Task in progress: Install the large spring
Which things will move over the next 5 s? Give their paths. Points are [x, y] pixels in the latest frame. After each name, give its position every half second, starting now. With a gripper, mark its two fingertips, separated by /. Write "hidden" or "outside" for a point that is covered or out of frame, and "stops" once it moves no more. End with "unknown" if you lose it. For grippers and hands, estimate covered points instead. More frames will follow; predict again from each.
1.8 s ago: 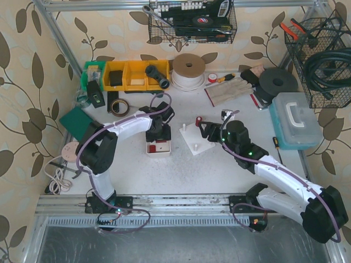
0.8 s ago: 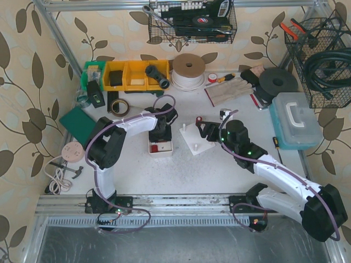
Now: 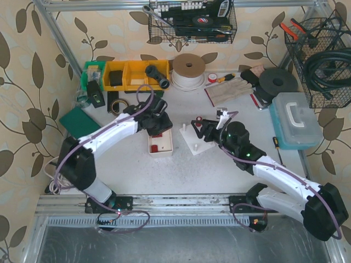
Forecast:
large red spring: hidden [165, 120] [168, 121] [169, 123] [169, 123] [171, 122] [188, 112] [200, 108] stops
robot's left gripper: [162, 130]/[171, 124] [164, 123]/[169, 114] [168, 126]/[172, 116] [169, 128]/[173, 118] [168, 128]/[172, 118] [166, 130]/[172, 115] [173, 117]/[177, 106] [191, 108]/[192, 101] [194, 108]/[195, 101] [198, 114]/[200, 108] [199, 113]/[201, 109]
robot's right gripper: [192, 122]/[202, 121] [174, 136]/[183, 132] [167, 128]/[176, 123] [167, 124]/[173, 121] [166, 122]/[171, 120] [169, 121]/[173, 119] [188, 110]/[190, 111] [203, 106]/[203, 108] stops

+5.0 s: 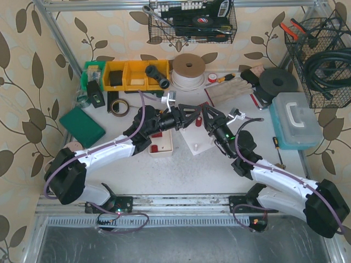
large red spring: [202, 107] [203, 107] [202, 111] [187, 116] [183, 125] [182, 124] [182, 122] [182, 120] [184, 122] [184, 125] [183, 129]
robot's left gripper: [199, 113]/[201, 109] [200, 111]/[201, 109] [200, 114]/[202, 111] [182, 118]/[187, 117] [179, 126]/[185, 127] [179, 123]/[184, 125] [176, 121]/[182, 122] [179, 121]/[184, 122] [181, 123]/[186, 124] [181, 126]/[186, 127] [179, 128]/[187, 131]
robot's right gripper: [204, 105]/[203, 108] [205, 105]/[204, 107] [208, 107]/[207, 113] [206, 119]/[219, 127] [203, 127]/[220, 133] stops

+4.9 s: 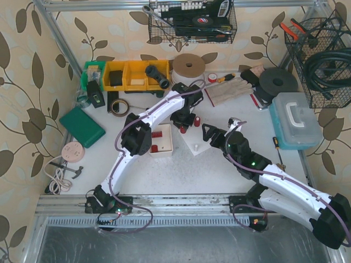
large red spring: [157, 134] [157, 134] [157, 134] hidden [157, 134] [157, 134] [157, 134] [157, 134] [155, 142] [154, 145] [151, 141]
robot's left gripper: [180, 129]/[186, 130] [177, 125]/[191, 129] [155, 123]/[171, 125] [155, 143]/[165, 143] [156, 138]/[165, 138] [133, 138]/[146, 135] [126, 141]/[139, 137] stops
robot's right gripper: [204, 125]/[220, 131] [204, 125]/[220, 131] [204, 125]/[219, 131] [203, 126]/[219, 132] [190, 125]/[207, 128] [172, 137]/[189, 139] [171, 141]/[185, 141] [165, 139]/[178, 138] [169, 138]/[170, 137] [165, 138]/[170, 134] [158, 134]/[167, 129]

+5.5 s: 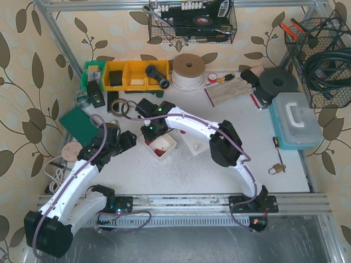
large red spring: [150, 140] [150, 140] hidden hidden [154, 142] [155, 142] [159, 141] [162, 142] hidden [161, 131] [161, 131]
robot's left gripper: [125, 142]/[135, 136] [125, 144]/[136, 138] [125, 144]/[136, 138] [125, 143]/[136, 137] [126, 143]/[136, 137] [126, 142]/[136, 136] [125, 142]/[135, 137] [126, 143]/[136, 137] [132, 134]/[141, 129] [141, 125]/[148, 118] [160, 123]/[164, 113]
robot's right gripper: [146, 139]/[154, 135] [146, 138]/[156, 136] [151, 138]/[161, 136] [152, 141]/[162, 139] [153, 141]/[164, 141] [151, 137]/[162, 140] [155, 139]/[164, 141] [158, 140]/[162, 141] [156, 136]/[161, 135] [158, 136]/[162, 133] [161, 136]/[163, 131]

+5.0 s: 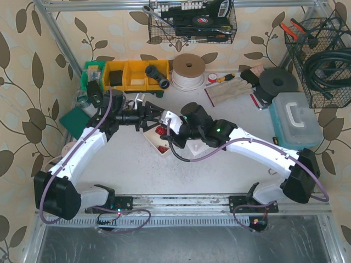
large red spring: [161, 131] [167, 135] [167, 136] [168, 137] [168, 137] [168, 136] [172, 133] [177, 123] [181, 116] [184, 113] [184, 112]
robot's left gripper: [161, 122]/[165, 112] [160, 130]/[165, 121] [165, 137]/[170, 130] [167, 137]/[170, 133] [167, 138]/[171, 133] [167, 137]/[170, 134] [167, 135]/[170, 132] [172, 124]/[174, 120] [176, 116]/[176, 113] [178, 115]/[178, 111] [179, 113]/[179, 110]
robot's right gripper: [162, 136]/[164, 131] [169, 140]/[170, 135] [169, 140]/[170, 135] [171, 141]/[172, 136] [170, 141]/[171, 136] [170, 141]/[172, 135] [170, 139]/[175, 127] [188, 116]/[195, 113] [186, 109]/[189, 114] [186, 106]/[186, 111] [186, 107]/[185, 112]

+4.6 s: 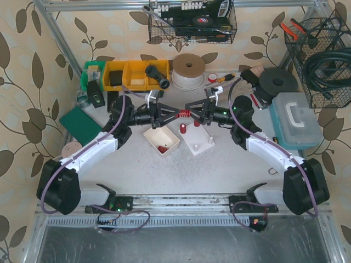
large red spring: [184, 113] [184, 111] [184, 111] [186, 113] [200, 123] [214, 136] [216, 135] [212, 134] [211, 136] [211, 138] [210, 139]
robot's left gripper: [178, 115]/[179, 111] [179, 113]/[179, 109] [179, 113]/[179, 109] [178, 120]/[180, 112] [158, 132]/[167, 128] [148, 141]/[160, 139] [145, 142]/[157, 140] stops
robot's right gripper: [186, 106]/[186, 111] [186, 107]/[185, 112] [186, 109]/[185, 112] [186, 113]/[187, 115] [200, 122]/[205, 122] [213, 134]/[219, 133] [214, 133]/[220, 131] [209, 133]/[215, 131] [209, 135]/[215, 133] [209, 136]/[214, 134] [208, 138]/[213, 136]

